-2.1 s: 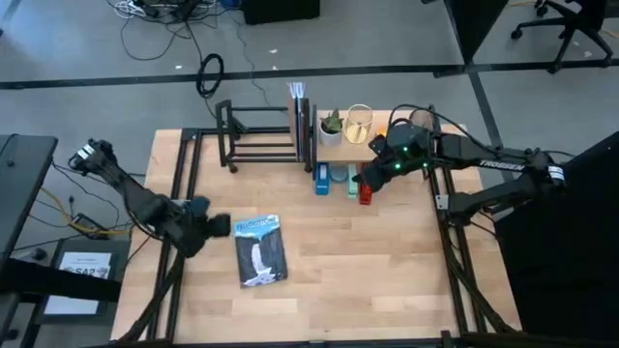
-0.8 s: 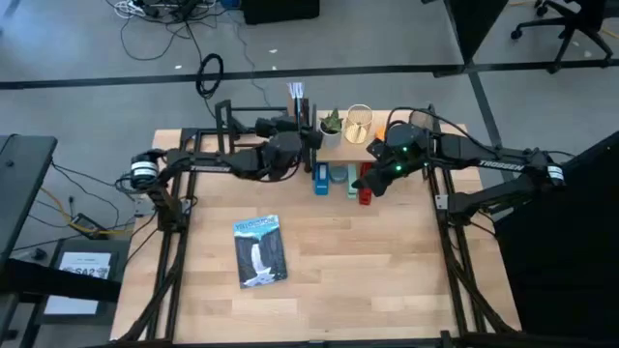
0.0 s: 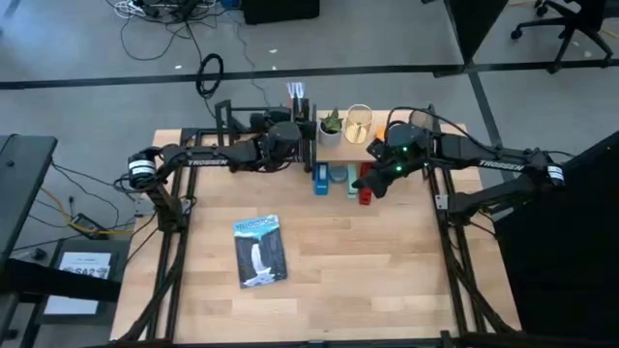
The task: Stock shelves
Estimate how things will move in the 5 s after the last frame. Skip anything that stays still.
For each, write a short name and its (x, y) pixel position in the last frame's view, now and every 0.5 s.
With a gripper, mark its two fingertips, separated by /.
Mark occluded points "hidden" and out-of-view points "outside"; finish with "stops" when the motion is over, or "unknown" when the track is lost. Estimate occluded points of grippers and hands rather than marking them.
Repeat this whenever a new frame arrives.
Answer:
Acadia notebook: (293, 123) (293, 115) (292, 104) (286, 91) (258, 178) (257, 230) (261, 244) (261, 249) stops
left gripper: (287, 115)/(300, 120) (290, 107)/(295, 109) (289, 95)/(294, 97) (282, 75)/(285, 81) (255, 152)/(256, 158) (251, 205)/(250, 210) (252, 221)/(250, 226) (249, 227)/(247, 232) (249, 229)/(247, 234) (247, 229)/(245, 237) (246, 226)/(244, 238)
right gripper: (351, 184)/(353, 187) (351, 183)/(353, 186) (350, 182)/(352, 185) (348, 177)/(350, 180) (349, 163)/(350, 166) (349, 156)/(349, 159) stops

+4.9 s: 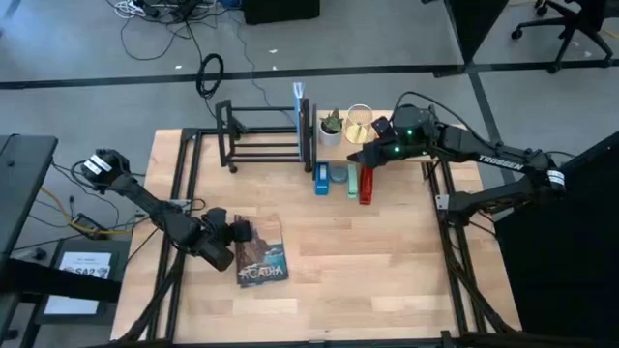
blue Yellowstone notebook: (298, 123) (298, 123) (298, 123) (298, 123) (298, 123) (298, 123) (298, 123) (290, 123) (289, 117) (284, 104) (270, 145)
left gripper: (247, 225)/(245, 237) (243, 229)/(242, 243) (243, 218)/(244, 234) (255, 129)/(269, 136) (287, 117)/(300, 130) (290, 118)/(303, 127) (291, 119)/(303, 126) (287, 118)/(293, 120) (286, 107)/(292, 109) (282, 95)/(287, 99) (270, 133)/(272, 137)
right gripper: (346, 157)/(347, 159) (346, 157)/(347, 159) (346, 157)/(347, 159) (350, 159)/(351, 161) (377, 143)/(378, 146) (379, 146)/(380, 149) (378, 145)/(378, 148) (374, 145)/(375, 148) (374, 145)/(375, 148) (372, 145)/(373, 147) (362, 143)/(363, 145)

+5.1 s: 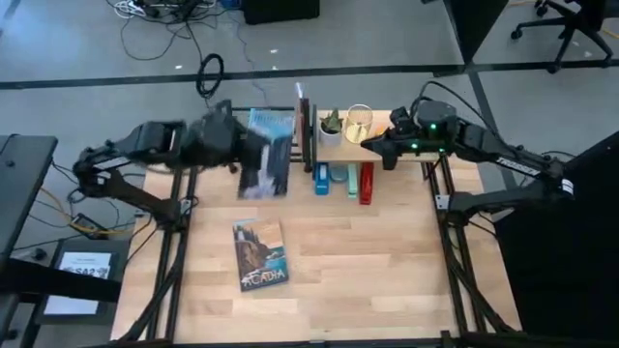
blue Yellowstone notebook: (267, 154) (264, 204) (262, 246) (262, 256) stops
left gripper: (268, 140)/(269, 145) (260, 192)/(259, 197) (253, 235)/(251, 240) (252, 245)/(251, 248) (251, 239)/(249, 244) (247, 237)/(245, 249) (263, 189)/(266, 203) (279, 142)/(287, 156) (289, 112)/(300, 125) (292, 110)/(301, 119) (295, 108)/(302, 113)
right gripper: (360, 142)/(361, 145) (355, 143)/(356, 146) (352, 143)/(353, 146) (351, 142)/(352, 145) (351, 142)/(352, 145) (351, 143)/(352, 146) (353, 145)/(354, 148) (355, 147)/(356, 150) (359, 147)/(360, 150) (367, 144)/(368, 147) (374, 141)/(375, 144)

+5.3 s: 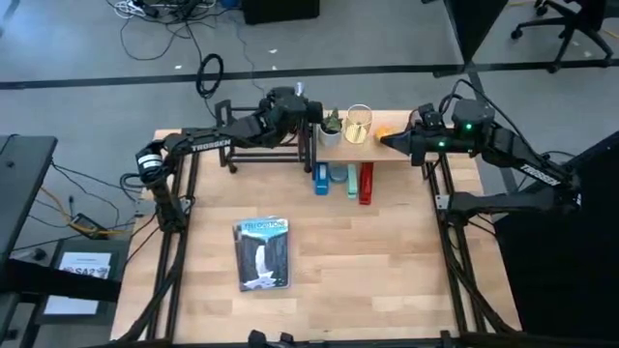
red canyon notebook: (300, 122) (289, 150) (279, 178) (268, 206) (270, 234) (263, 247) (259, 245) (262, 254) (259, 258) (261, 258) (267, 264)
left gripper: (297, 107)/(303, 109) (290, 127)/(293, 130) (282, 147)/(283, 150) (275, 166)/(274, 171) (266, 198)/(264, 203) (259, 215)/(257, 218) (254, 212)/(252, 217) (253, 224)/(251, 228) (243, 225)/(243, 235) (246, 225)/(245, 234) (254, 233)/(253, 240)
right gripper: (379, 139)/(380, 142) (373, 138)/(374, 140) (367, 136)/(368, 139) (361, 134)/(362, 137) (360, 131)/(361, 134) (359, 132)/(360, 135) (354, 139)/(355, 142) (360, 140)/(361, 143) (378, 159)/(379, 162) (375, 182)/(377, 185) (384, 195)/(389, 200)

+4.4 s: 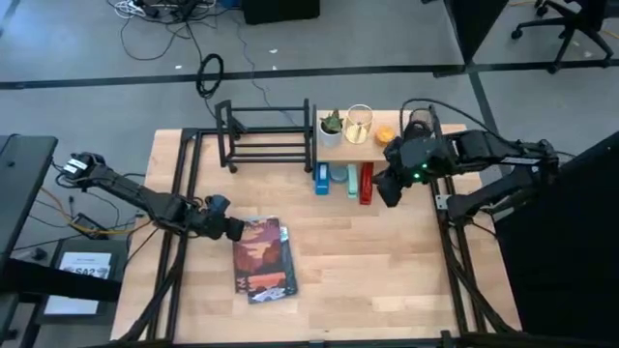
red stapler: (367, 183) (367, 183) (367, 183) (367, 183) (367, 183) (368, 183) hidden (372, 189) (374, 192) (376, 197) (392, 222)
left gripper: (244, 223)/(243, 233) (254, 233)/(253, 240) (253, 233)/(252, 239) (252, 233)/(251, 238) (252, 233)/(251, 238) (253, 233)/(251, 238) stops
right gripper: (371, 178)/(373, 181) (388, 196)/(392, 201) (370, 192)/(379, 194) (355, 189)/(372, 187) (358, 188)/(377, 184) (360, 188)/(376, 184) (363, 185)/(375, 181) (366, 192)/(378, 187) (368, 191)/(380, 187) (368, 192)/(381, 188) (384, 217)/(396, 212)

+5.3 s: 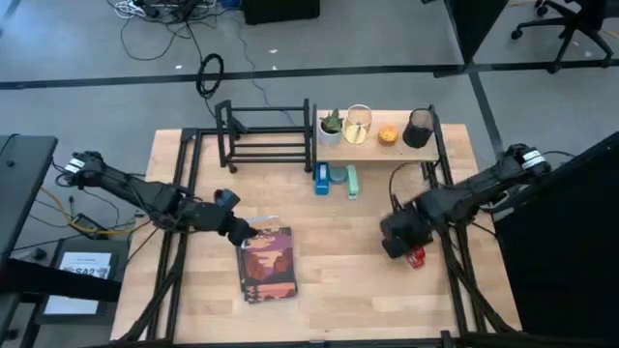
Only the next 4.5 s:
red stapler: (407, 245) (414, 269) (420, 293) (426, 312) stops
mint green stapler: (353, 181) (353, 181) (353, 181) (353, 181) (353, 181) (353, 181) (353, 181) (353, 181) (354, 182) (368, 218)
right gripper: (399, 241)/(411, 235) (409, 263)/(418, 266) (420, 286)/(426, 297) (426, 294)/(430, 312) (404, 248)/(417, 258) (363, 207)/(381, 203) (346, 186)/(365, 184) (346, 184)/(362, 182) (348, 183)/(359, 180) (364, 219)/(373, 214)

